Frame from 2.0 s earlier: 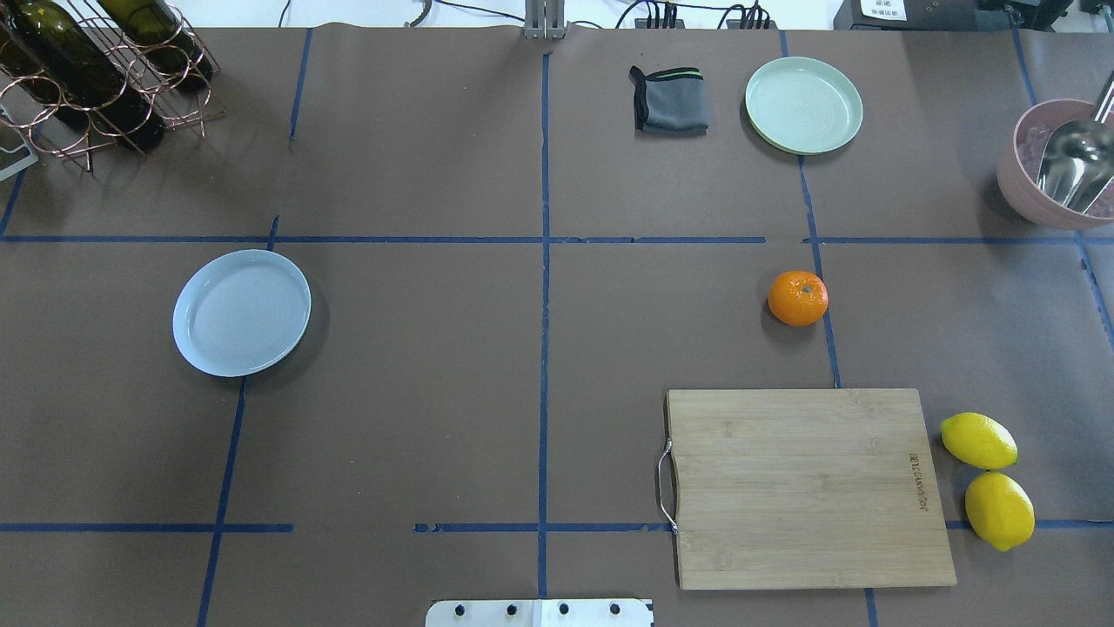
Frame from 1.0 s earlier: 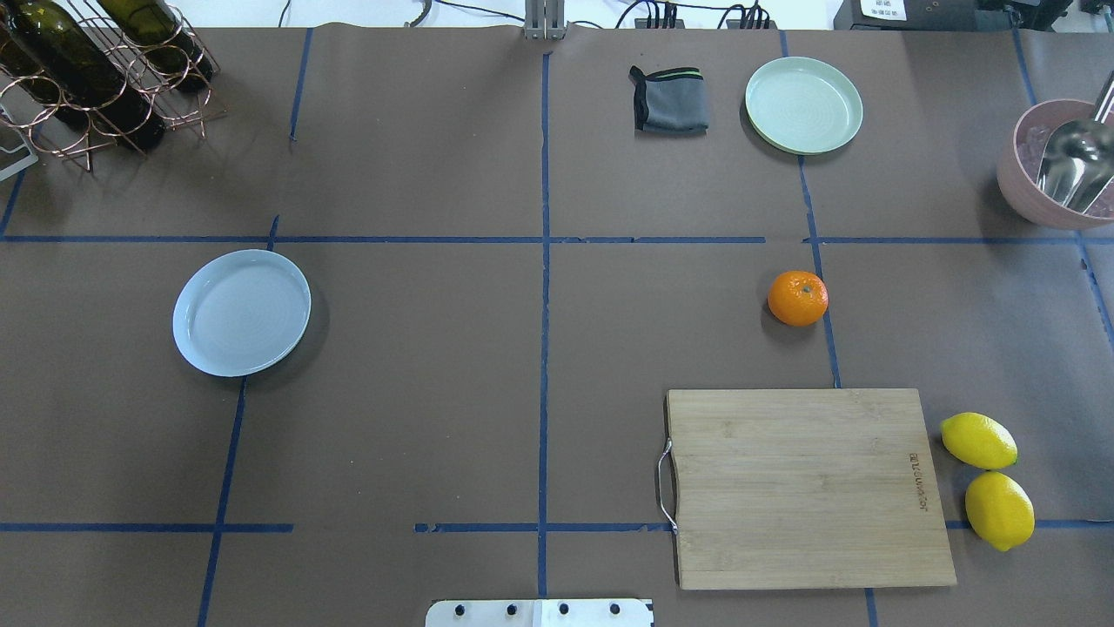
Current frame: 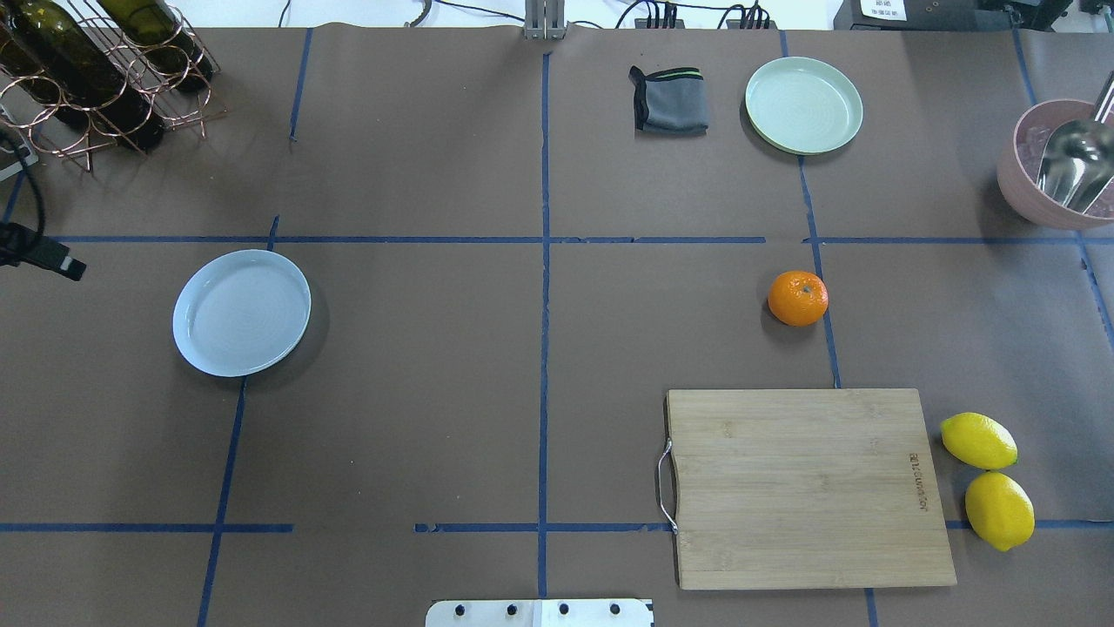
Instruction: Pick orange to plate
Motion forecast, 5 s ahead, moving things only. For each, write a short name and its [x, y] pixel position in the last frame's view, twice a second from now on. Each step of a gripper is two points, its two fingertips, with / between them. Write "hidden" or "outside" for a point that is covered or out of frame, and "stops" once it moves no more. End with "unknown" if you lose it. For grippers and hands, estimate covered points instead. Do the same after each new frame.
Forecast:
light blue plate: [242, 312] [242, 312] [242, 312] [253, 314] [275, 314] [398, 291] [537, 306] [561, 321] stops
robot's left gripper: [18, 257]/[74, 272] [109, 279]/[170, 285] [129, 296]/[187, 300] [160, 309]/[208, 312] [210, 309]/[215, 309] [332, 289]/[333, 288] [472, 320]/[473, 319] [496, 333]/[502, 331] [496, 327]/[526, 319] [495, 323]/[528, 313] [487, 325]/[521, 316]
robot's right gripper: outside outside outside outside outside outside outside [1003, 255]/[1053, 246] [867, 262]/[926, 253] [795, 280]/[856, 269] [777, 280]/[838, 272]

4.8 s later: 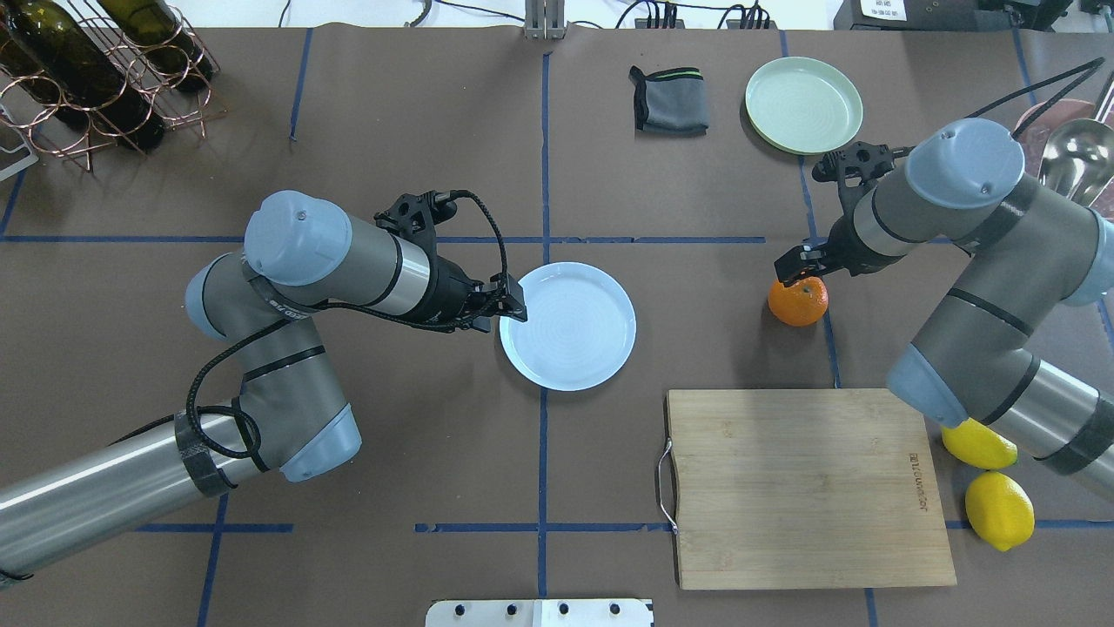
orange: [797, 298] [799, 299] [798, 300] [797, 300] [717, 292] [597, 300] [542, 309] [547, 317] [558, 322] stops
robot's left gripper: [489, 325]/[523, 315] [482, 327]/[517, 317] [475, 330]/[509, 321] [474, 330]/[509, 321] [468, 308]/[502, 298] [366, 254]/[399, 239] [336, 237]/[369, 220] stops
robot's right gripper: [785, 280]/[845, 270] [773, 291]/[834, 283] [770, 301]/[830, 293] [768, 302]/[823, 295] [687, 281]/[738, 285] [555, 297]/[609, 308] [508, 300]/[563, 311] [519, 311]/[572, 321] [531, 316]/[583, 325] [538, 318]/[593, 328] [535, 312]/[598, 323]

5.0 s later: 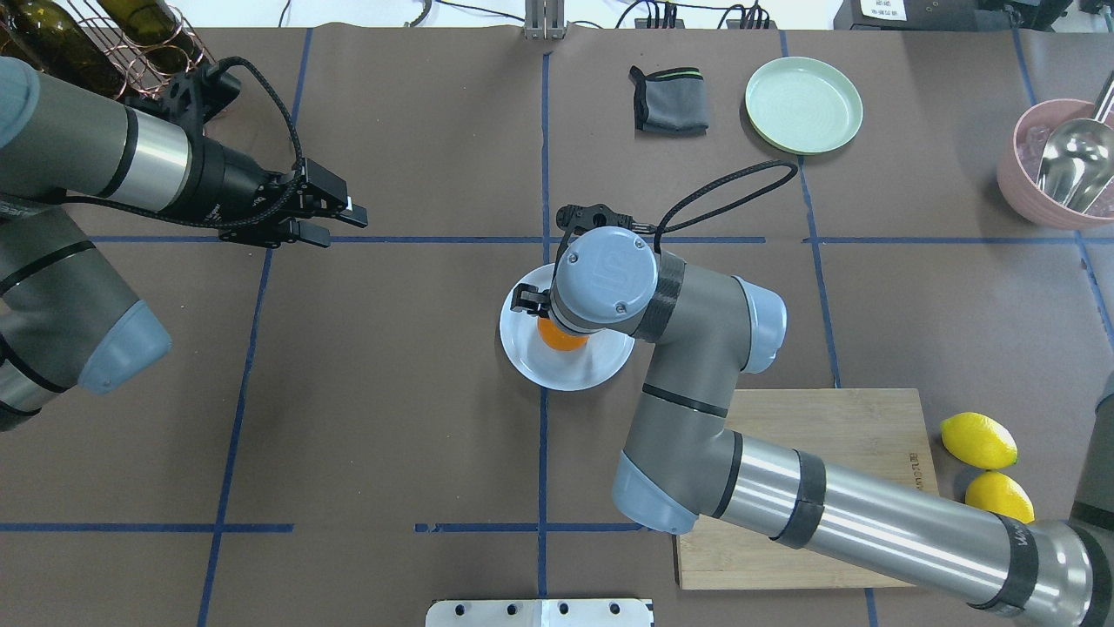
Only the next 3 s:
robot's left gripper: [327, 239]/[362, 221] [206, 229]/[248, 223] outside outside outside outside outside
robot's right gripper: [538, 310]/[601, 321] [654, 279]/[727, 287] [935, 218]/[1006, 211] outside outside outside outside

